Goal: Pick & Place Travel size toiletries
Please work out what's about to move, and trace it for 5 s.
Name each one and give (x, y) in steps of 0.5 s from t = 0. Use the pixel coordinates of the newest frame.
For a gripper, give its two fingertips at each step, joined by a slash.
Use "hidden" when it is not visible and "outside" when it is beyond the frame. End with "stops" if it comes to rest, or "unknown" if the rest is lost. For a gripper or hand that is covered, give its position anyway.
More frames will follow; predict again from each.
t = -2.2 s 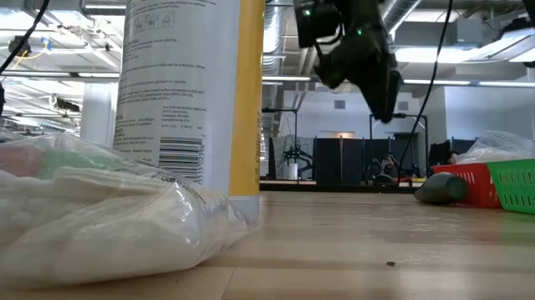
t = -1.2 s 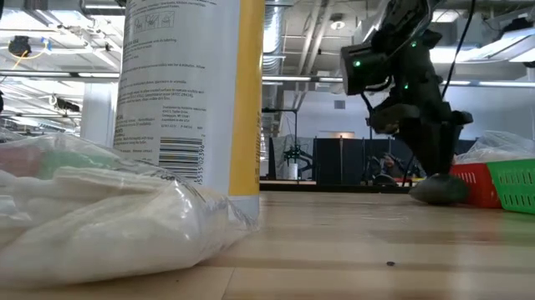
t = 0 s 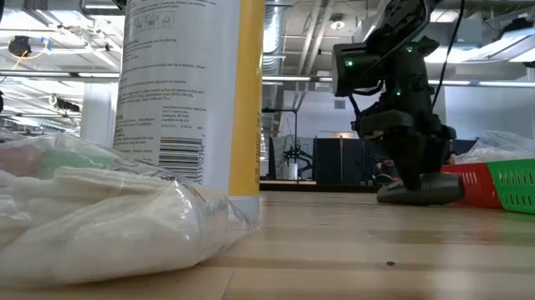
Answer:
dark gray toiletry bottle: (423, 189) (421, 189) (418, 187) (417, 173) (451, 145) (497, 118) (526, 125) (533, 146) hidden hidden hidden
robot's left gripper: (203, 52)/(202, 49) (204, 51)/(203, 48) (205, 50)/(204, 48) (206, 49)/(205, 47) (206, 49)/(205, 47) (206, 49)/(205, 46) (206, 49)/(205, 46) (207, 48)/(206, 45) (207, 48)/(206, 45) (208, 50)/(208, 48) (212, 66)/(213, 65)
robot's right gripper: (410, 191)/(427, 190) (427, 218)/(437, 213) (421, 210)/(429, 207) (416, 192)/(422, 190) (452, 160)/(452, 160) (522, 109)/(520, 113) outside outside outside outside (467, 131)/(470, 137)

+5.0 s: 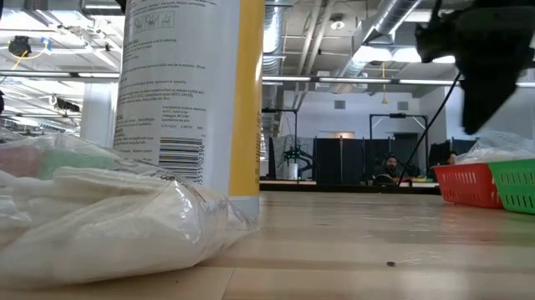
robot's left gripper: (212, 66)/(213, 65) (211, 73)/(213, 72) (204, 90)/(208, 89) (200, 119)/(210, 119) (199, 132)/(214, 134) (199, 134)/(215, 134) (200, 143)/(216, 144) (201, 137)/(216, 139) (201, 133)/(217, 135) stops
robot's right gripper: (467, 131)/(470, 137) (407, 111)/(410, 123) (372, 101)/(376, 114) (357, 90)/(362, 106) (343, 74)/(349, 94) stops

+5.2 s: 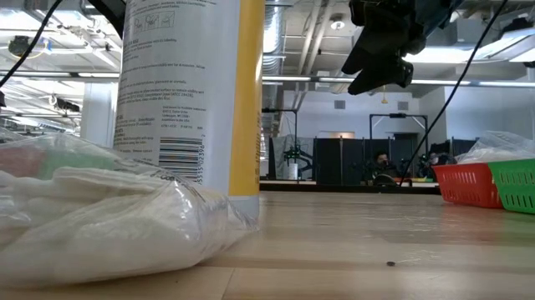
robot's left gripper: (198, 132)/(217, 134) (198, 131)/(217, 133) (198, 132)/(217, 133) (200, 130)/(220, 131) (204, 128)/(223, 128) (205, 128)/(224, 130) (205, 129)/(229, 131) (207, 128)/(230, 130) (207, 128)/(231, 128) (196, 140)/(221, 140) (194, 143)/(220, 141)

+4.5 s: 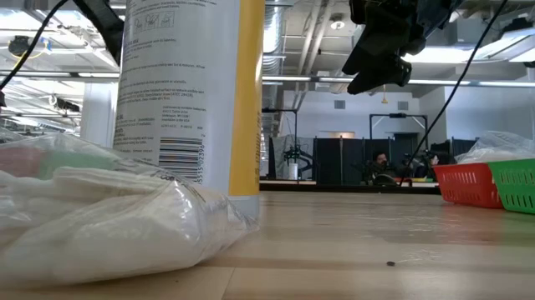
robot's left gripper: (196, 140)/(221, 140) (194, 143)/(220, 141) (197, 156)/(223, 153) (201, 158)/(227, 154) (205, 130)/(229, 125) (209, 129)/(232, 124) (206, 133)/(230, 129) (198, 146)/(222, 143) (204, 157)/(228, 154) (206, 168)/(230, 165) (216, 167)/(227, 165)

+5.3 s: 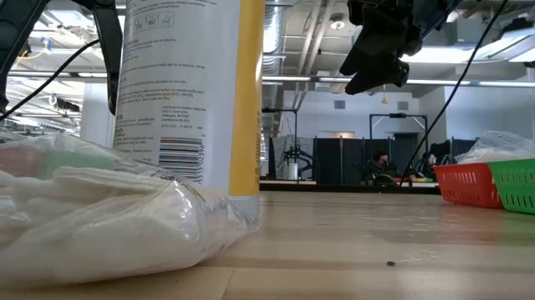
dark gray labeled toiletry bottle: hidden hidden hidden hidden hidden (252, 32) (254, 28) (257, 23) (259, 18) (262, 14) (266, 9)
robot's left gripper: (218, 167)/(227, 165) (221, 167)/(231, 165) (230, 150)/(239, 146) (242, 104)/(250, 97) (254, 55)/(258, 42) (259, 30)/(262, 12) (263, 15)/outside (263, 14)/outside (265, 7)/outside (267, 1)/outside outside
robot's right gripper: (341, 76)/(345, 93) (341, 76)/(345, 93) (341, 76)/(345, 93) (341, 76)/(345, 93) (341, 76)/(345, 93) (341, 76)/(345, 93) (319, 49)/(325, 72) (293, 3)/(298, 32) outside/(294, 21) outside/(289, 20) (275, 12)/(279, 35)

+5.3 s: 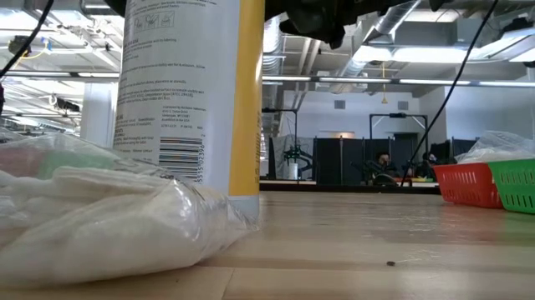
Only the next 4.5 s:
dark gray labeled toiletry bottle: (267, 7) (267, 7) (267, 7) (333, 12) (447, 63) (517, 71) (529, 110) hidden hidden hidden
robot's left gripper: (303, 0)/outside outside (303, 2)/outside (280, 3)/outside (280, 2)/outside outside outside outside outside outside
robot's right gripper: (275, 5)/(279, 27) (275, 12)/(278, 28) (275, 13)/(278, 28) (315, 23)/(315, 39) (459, 87)/(455, 99) outside outside outside outside outside

